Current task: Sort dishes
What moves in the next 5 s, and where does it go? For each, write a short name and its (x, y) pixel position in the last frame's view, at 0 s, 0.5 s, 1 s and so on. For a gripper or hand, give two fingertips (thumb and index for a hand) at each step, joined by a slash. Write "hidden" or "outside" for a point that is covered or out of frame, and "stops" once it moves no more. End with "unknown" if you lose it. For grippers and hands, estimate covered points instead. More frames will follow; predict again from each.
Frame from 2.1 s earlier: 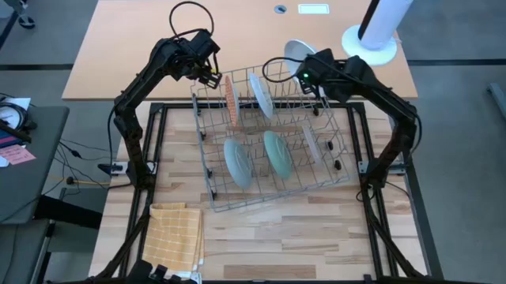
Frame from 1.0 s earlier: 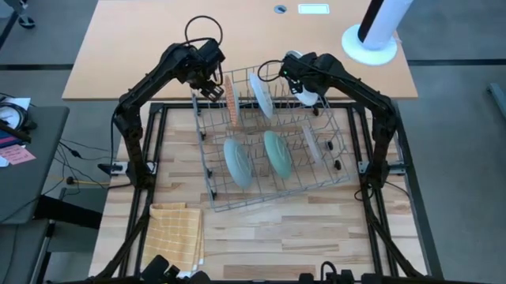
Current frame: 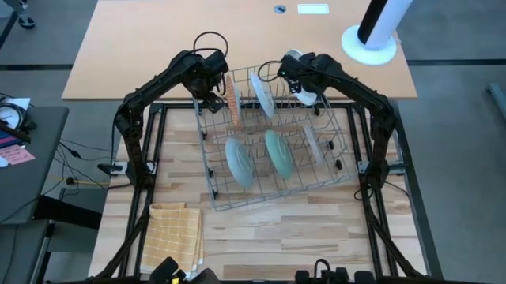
orange patterned plate: (232, 100) (234, 99) (234, 99) (234, 100) (234, 101) (234, 102) (232, 101) (231, 101) (231, 101) (227, 102) (221, 105)
small white plate: (263, 95) (263, 94) (263, 94) (263, 94) (262, 95) (262, 95) (261, 95) (261, 95) (260, 95) (256, 96) (250, 98)
light blue plate: (240, 163) (240, 163) (240, 163) (240, 163) (240, 164) (240, 164) (239, 163) (238, 163) (238, 163) (235, 165) (230, 168)
left gripper: (207, 103)/(215, 99) (208, 103)/(215, 99) (203, 111)/(211, 108) (203, 115)/(210, 112) (205, 118)/(211, 114) (207, 121)/(213, 118) (206, 122)/(212, 119) (203, 122)/(208, 119) (200, 121)/(205, 119) (195, 122)/(200, 121) (189, 125)/(194, 123)

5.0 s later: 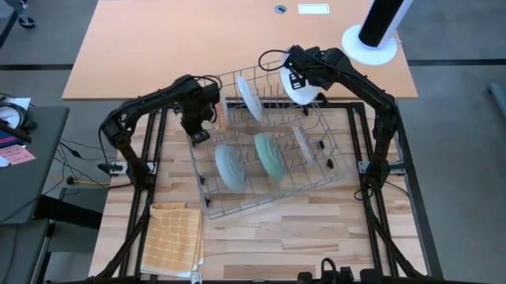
large white plate: (300, 77) (299, 80) (299, 83) (298, 83) (294, 79) (287, 71) (281, 73) (279, 78) (281, 78) (282, 81) (286, 79)
left gripper: (189, 125)/(194, 123) (190, 124)/(198, 120) (192, 123)/(202, 117) (187, 110)/(197, 105) (185, 104)/(194, 100) (184, 109)/(191, 106) (184, 113)/(189, 111) stops
right gripper: (300, 84)/(304, 81) (299, 86)/(304, 83) (298, 88)/(303, 85) (297, 89)/(302, 86) (294, 89)/(299, 87) (289, 87)/(294, 85) (283, 90)/(288, 87) (281, 92)/(285, 90) (282, 92)/(287, 90) (283, 94)/(288, 92) (287, 92)/(291, 90)

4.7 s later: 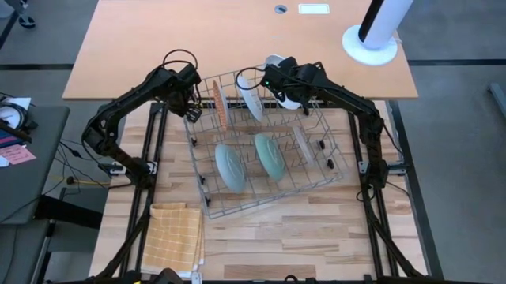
large white plate: (283, 82) (289, 77) (291, 76) (296, 76) (298, 76) (295, 78) (292, 82) (289, 85) (285, 93) (286, 91) (281, 92)
orange patterned plate: (221, 105) (221, 105) (221, 105) (221, 105) (221, 105) (220, 106) (220, 106) (220, 107) (215, 114) stops
left gripper: (184, 113)/(189, 111) (184, 113)/(189, 111) (184, 113)/(189, 111) (184, 113)/(189, 111) (184, 113)/(189, 111) (184, 113)/(189, 112) (185, 114)/(190, 112) (185, 115)/(191, 113) (179, 111)/(190, 106) (215, 98)/(223, 90) (245, 95)/(252, 87)
right gripper: (284, 95)/(289, 92) (289, 91)/(293, 88) (290, 89)/(295, 86) (292, 86)/(297, 84) (294, 83)/(299, 81) (293, 86)/(297, 83) (291, 89)/(295, 87) (289, 92)/(293, 90) (288, 96)/(293, 95) (297, 94)/(301, 94) (299, 97)/(303, 97)

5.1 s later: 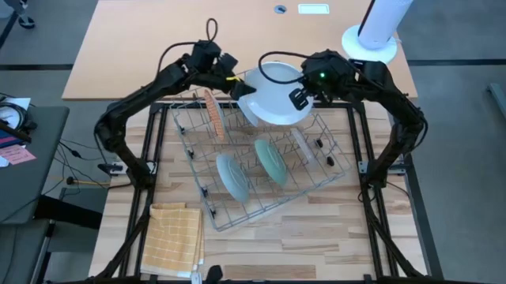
large white plate: (278, 93) (278, 89) (281, 79) (282, 75) (283, 70) (279, 74) (273, 75) (274, 78) (277, 81) (280, 83) (282, 82)
left gripper: (250, 97)/(256, 90) (254, 89)/(257, 86) (256, 78)/(259, 76) (260, 69)/(262, 67) (263, 60)/(265, 58) (262, 57)/(263, 54) (261, 56)/(263, 54) (263, 58)/(264, 54) (265, 61)/(267, 54) (257, 68)/(260, 60) (234, 82)/(240, 75)
right gripper: (297, 99)/(301, 99) (297, 95)/(302, 99) (307, 90)/(315, 100) (304, 63)/(315, 62) (301, 36)/(315, 24) (300, 57)/(313, 46) (298, 83)/(310, 82) (295, 86)/(304, 86) (290, 84)/(297, 83) (287, 83)/(293, 82) (286, 87)/(291, 84)
operator's left hand: outside outside outside outside (247, 278)/(255, 263) (244, 253)/(251, 234) (244, 247)/(251, 228) (246, 247)/(254, 228) (250, 248)/(257, 228) (252, 249)/(259, 229) outside

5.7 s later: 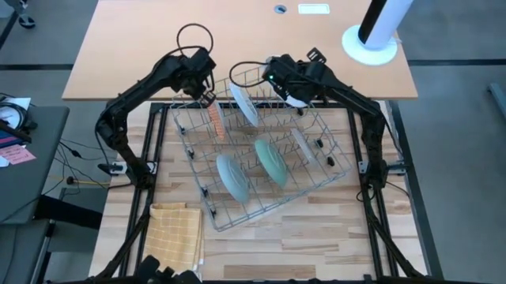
left gripper: (202, 103)/(212, 96) (200, 113)/(210, 106) (197, 121)/(208, 115) (193, 118)/(203, 112) (188, 113)/(199, 107) (185, 108)/(195, 103) (186, 103)/(194, 99) (180, 110)/(188, 105) (183, 110)/(190, 105) (185, 111)/(193, 106) (188, 110)/(196, 106)

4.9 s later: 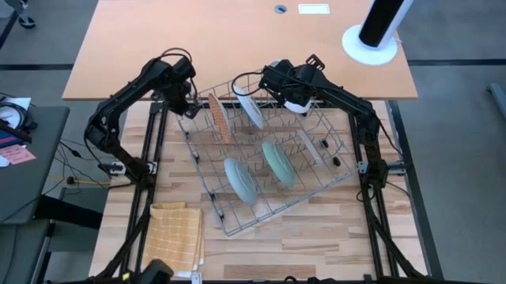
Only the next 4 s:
large white plate: (289, 86) (289, 87) (290, 87) (290, 86) (289, 87) (287, 87) (284, 85) (282, 86) (280, 91)
orange patterned plate: (220, 118) (219, 117) (217, 114) (217, 115) (217, 120) (219, 125) (222, 131) stops
light blue plate: (241, 181) (241, 181) (238, 177) (239, 178) (243, 182) (250, 187) (259, 191) (264, 192) (265, 192)
mint green plate: (278, 164) (278, 163) (276, 160) (276, 160) (279, 162) (284, 164) (291, 165) (295, 165) (296, 165)
clear plastic lid: (310, 147) (309, 146) (308, 144) (308, 144) (310, 144) (313, 144) (319, 144) stops
right gripper: (285, 97)/(289, 94) (284, 98)/(289, 95) (285, 97)/(290, 94) (285, 96)/(290, 93) (285, 96)/(290, 93) (284, 96)/(289, 93) (282, 95)/(287, 92) (278, 96)/(283, 93) (274, 100)/(279, 97)

